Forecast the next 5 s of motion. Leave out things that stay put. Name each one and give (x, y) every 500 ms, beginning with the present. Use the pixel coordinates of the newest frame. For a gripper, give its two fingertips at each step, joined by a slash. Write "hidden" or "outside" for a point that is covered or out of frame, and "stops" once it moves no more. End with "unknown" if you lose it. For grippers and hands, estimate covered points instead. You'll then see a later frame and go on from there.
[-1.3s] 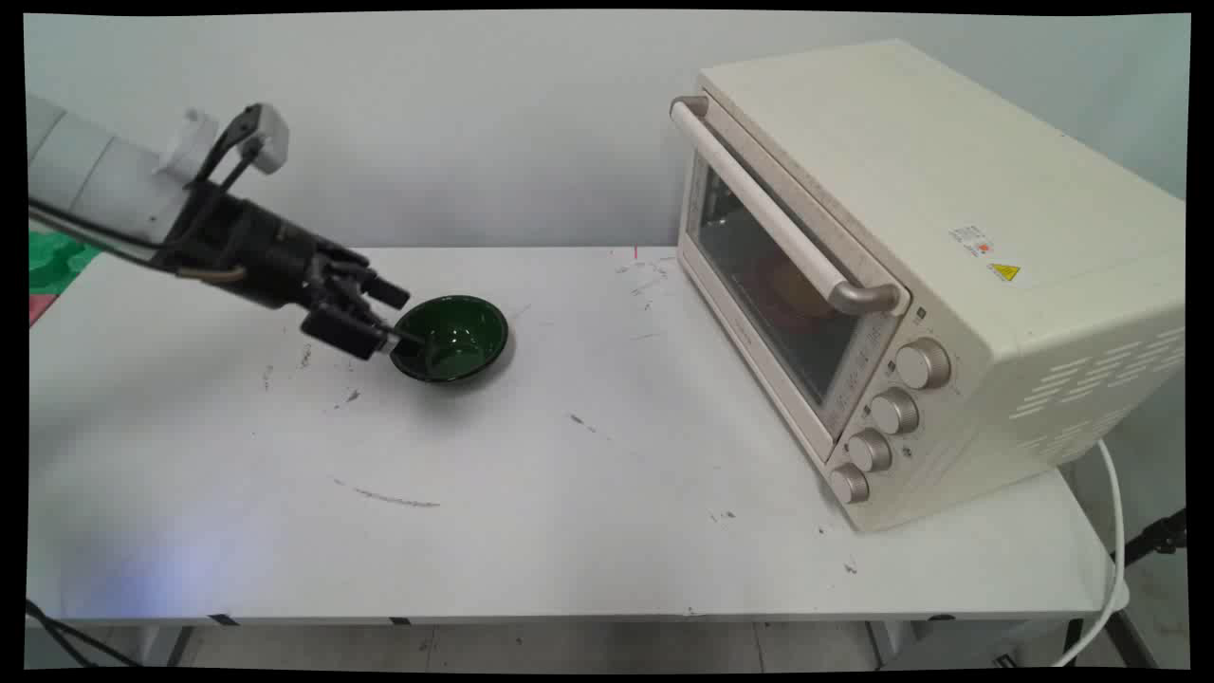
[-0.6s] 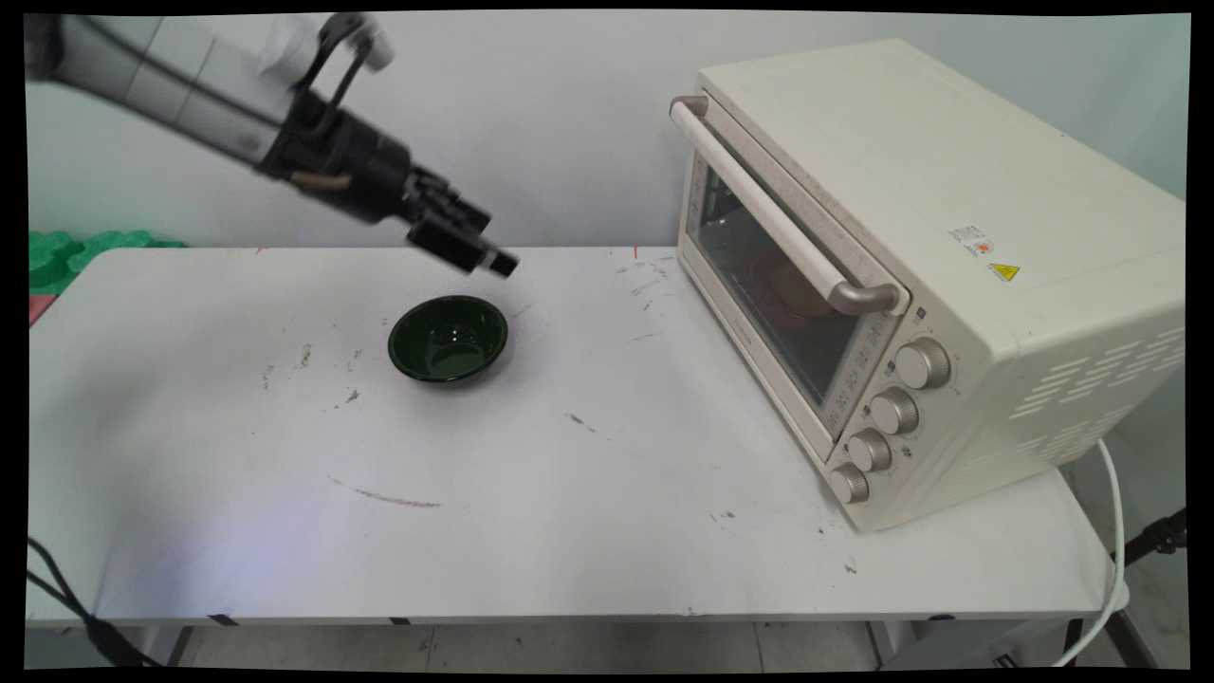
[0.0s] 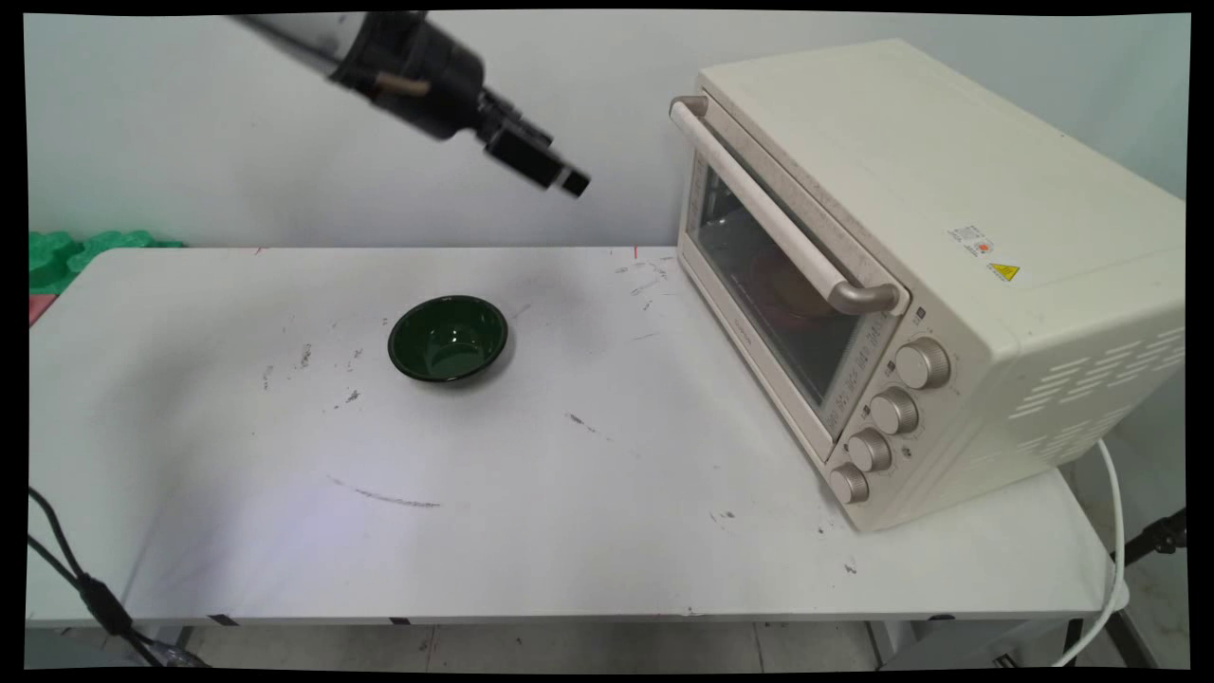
glass oven door with handle: (778, 266) (778, 266) (778, 266) (778, 266) (778, 266) (777, 266) (771, 271) (751, 284) (732, 293) (713, 302) (693, 311)
robot gripper: (582, 186)/(560, 161) (642, 150)/(624, 134) (702, 114)/(689, 106) (725, 131)/(708, 127) (747, 148)/(728, 148) (752, 169)/(736, 175) (743, 187)/(727, 194) (717, 221)/(702, 227) (690, 238)/(674, 245) (664, 255)/(647, 262) (634, 280)/(617, 286)

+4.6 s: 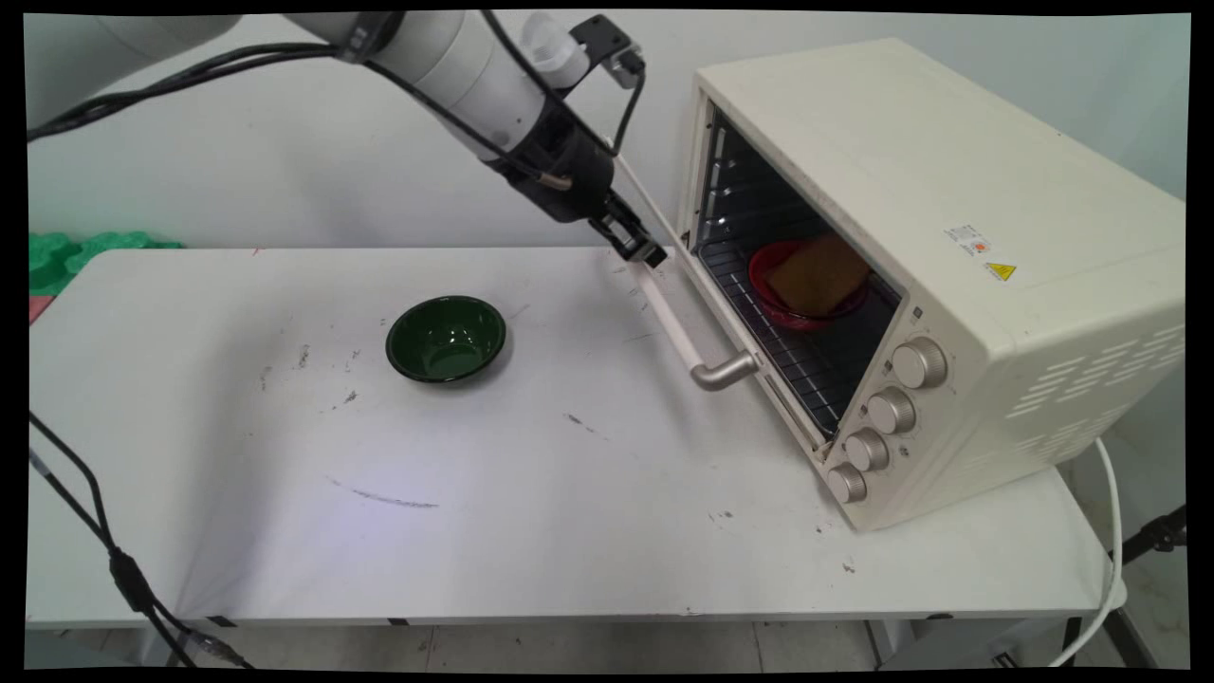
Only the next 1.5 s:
glass oven door with handle: (709, 304) (689, 313) (670, 324) (658, 334)
robot gripper: (658, 258)/(641, 266) (629, 285)/(612, 292) (603, 313)/(586, 319) (590, 332)/(573, 340)

